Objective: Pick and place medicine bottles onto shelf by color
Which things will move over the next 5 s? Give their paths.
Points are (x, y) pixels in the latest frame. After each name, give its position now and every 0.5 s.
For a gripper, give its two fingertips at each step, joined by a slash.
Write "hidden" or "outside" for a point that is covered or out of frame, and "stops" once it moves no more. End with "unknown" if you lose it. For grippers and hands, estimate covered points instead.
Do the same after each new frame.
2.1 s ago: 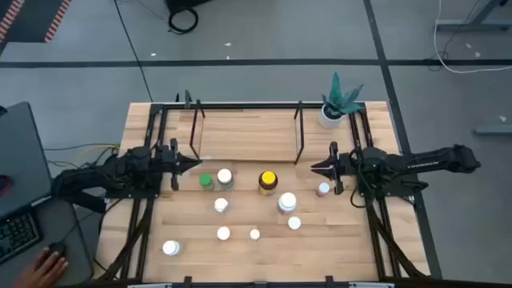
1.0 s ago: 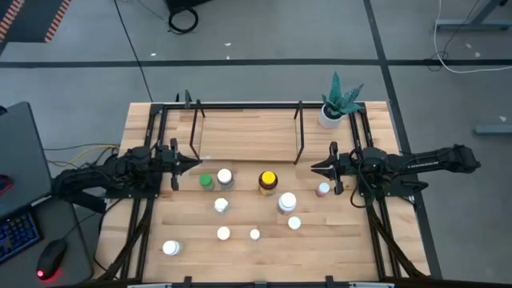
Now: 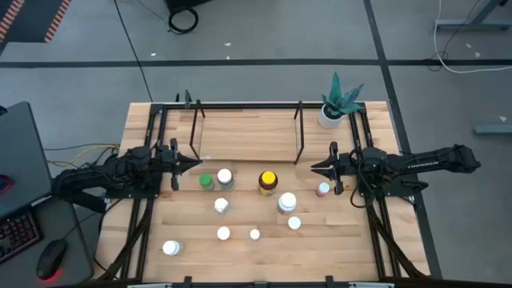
robot's left gripper: (200, 162)/(200, 163) (200, 162)/(200, 163) (200, 160)/(200, 161) (199, 159)/(199, 160) (200, 163)/(200, 164) (204, 158)/(204, 158) (211, 158)/(211, 160) (214, 155)/(215, 161) (216, 157)/(218, 170) (225, 164)/(228, 179) (227, 170)/(231, 186)

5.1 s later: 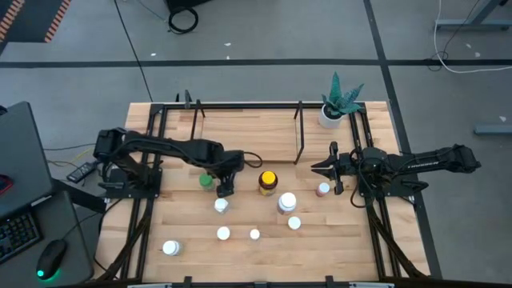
grey bottle with white cap: hidden hidden hidden hidden (226, 142) (223, 135) (218, 127) (213, 118) stops
robot's left gripper: (227, 170)/(231, 186) (227, 172)/(230, 188) (227, 173)/(230, 187) (228, 169)/(231, 182) (231, 141)/(235, 154) (218, 114)/(225, 125) (221, 112)/(225, 124) (216, 111)/(220, 124) (214, 109)/(218, 126) (218, 102)/(222, 121) (230, 121)/(233, 137)

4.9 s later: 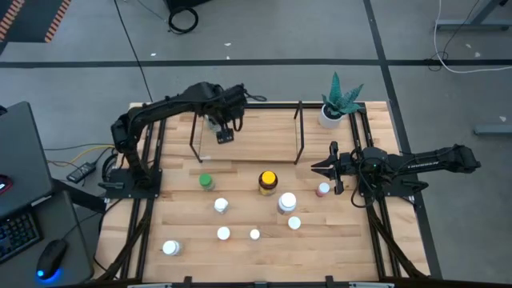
amber bottle with yellow cap: (268, 183) (268, 183) hidden hidden hidden hidden hidden hidden hidden (232, 146) (225, 137)
robot's left gripper: (225, 116)/(229, 133) (249, 137)/(251, 154) (275, 158)/(276, 177) (278, 167)/(278, 186) (275, 170)/(275, 188) (273, 172)/(272, 190) (270, 174)/(269, 190) (261, 169)/(260, 186) (250, 148)/(251, 164) (238, 139)/(241, 155) (227, 125)/(234, 139)

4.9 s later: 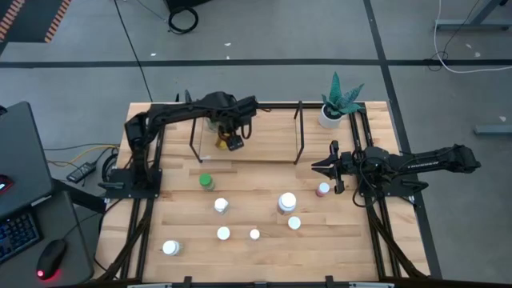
amber bottle with yellow cap: (226, 138) (223, 136) (225, 137) (225, 137) (219, 138) (214, 138) stops
robot's left gripper: (228, 126)/(234, 141) (226, 124)/(234, 141) (231, 118)/(238, 135) (235, 111)/(240, 129) (223, 112)/(228, 129) (218, 113)/(224, 130) (214, 114)/(220, 131) (214, 114)/(220, 131) (216, 114)/(220, 131) (216, 108)/(221, 125) (228, 128)/(232, 145)

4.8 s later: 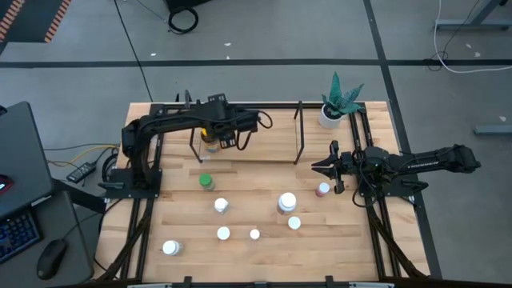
robot's left gripper: (222, 110)/(226, 127) (229, 154)/(231, 170) (206, 190)/(209, 203) (179, 206)/(184, 216) (166, 213)/(170, 219) (175, 204)/(177, 210) (165, 219)/(168, 228) (161, 239)/(166, 251) (146, 250)/(152, 260) (149, 246)/(158, 262) (157, 243)/(165, 259)

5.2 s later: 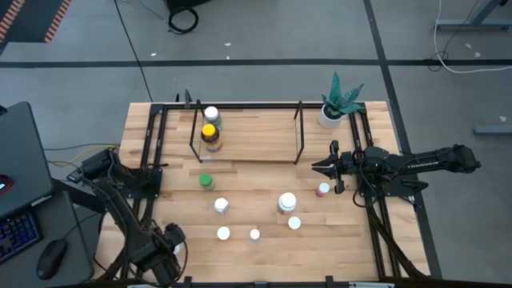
robot's left gripper: (158, 242)/(166, 258) (164, 235)/(171, 251) (175, 232)/(181, 247) (176, 229)/(181, 245) stops

